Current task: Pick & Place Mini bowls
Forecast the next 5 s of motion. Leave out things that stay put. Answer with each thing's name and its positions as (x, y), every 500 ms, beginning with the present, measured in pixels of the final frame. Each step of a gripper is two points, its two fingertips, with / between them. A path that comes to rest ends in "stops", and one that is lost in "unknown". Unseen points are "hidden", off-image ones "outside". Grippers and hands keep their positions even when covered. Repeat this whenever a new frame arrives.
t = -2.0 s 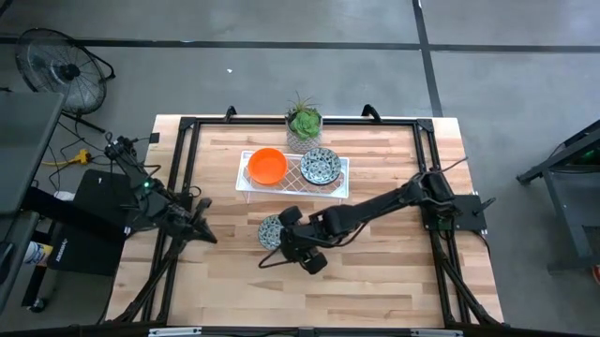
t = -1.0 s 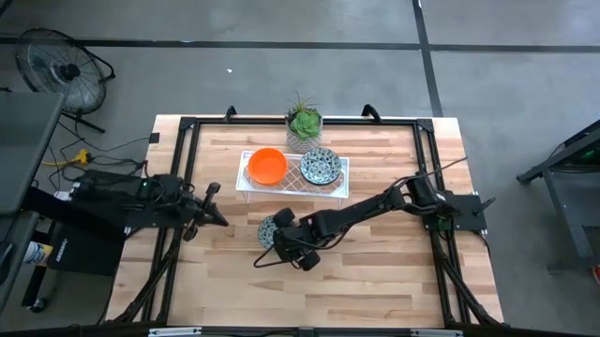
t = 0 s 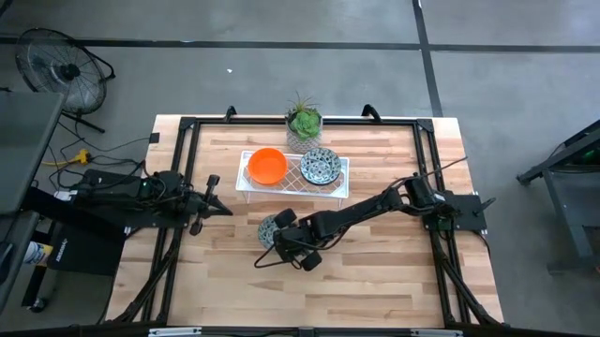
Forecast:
blue patterned mini bowl: (274, 232) (277, 227) (283, 227) (284, 231) (285, 228) (293, 208) (302, 186) (311, 166) (309, 159) (311, 153) (327, 150)
robot's right gripper: (289, 245)/(287, 242) (288, 243)/(288, 243) (292, 244)/(292, 244) (299, 252)/(298, 252) (292, 247)/(292, 246) (304, 229)/(304, 229) (308, 208)/(308, 208) (314, 182)/(314, 182) (317, 178)/(317, 178) (319, 175)/(319, 175) (346, 165)/(346, 165)

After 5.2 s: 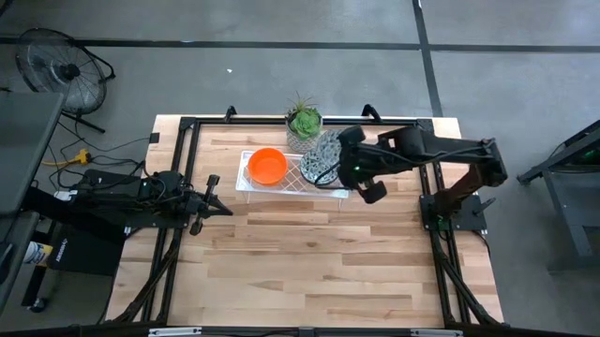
blue patterned mini bowl: (335, 149) (328, 155) (320, 157) (319, 160) stops
robot's right gripper: (345, 167)/(345, 166) (337, 176)/(337, 176) (330, 174)/(330, 174) (329, 175)/(329, 175) (330, 175)/(330, 175) (331, 179)/(330, 177) (327, 178)/(325, 176) (329, 178)/(327, 174) (332, 181)/(327, 173) (331, 174)/(327, 165) (338, 160)/(338, 160)

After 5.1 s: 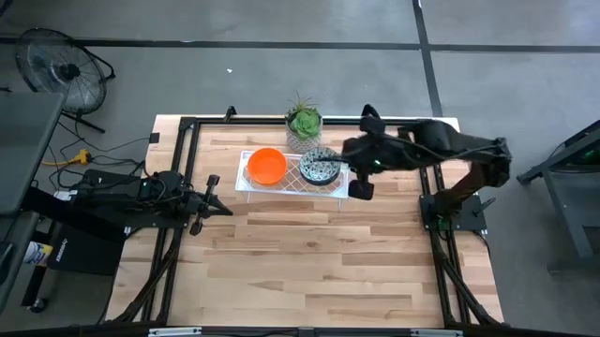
robot's right gripper: (340, 160)/(340, 159) (325, 173)/(325, 173) (330, 169)/(330, 169) (331, 172)/(331, 172) (342, 163)/(342, 163) (380, 187)/(380, 187) (381, 196)/(381, 196) (374, 203)/(374, 203) (372, 206)/(372, 206) (371, 201)/(371, 201) (373, 182)/(373, 182)

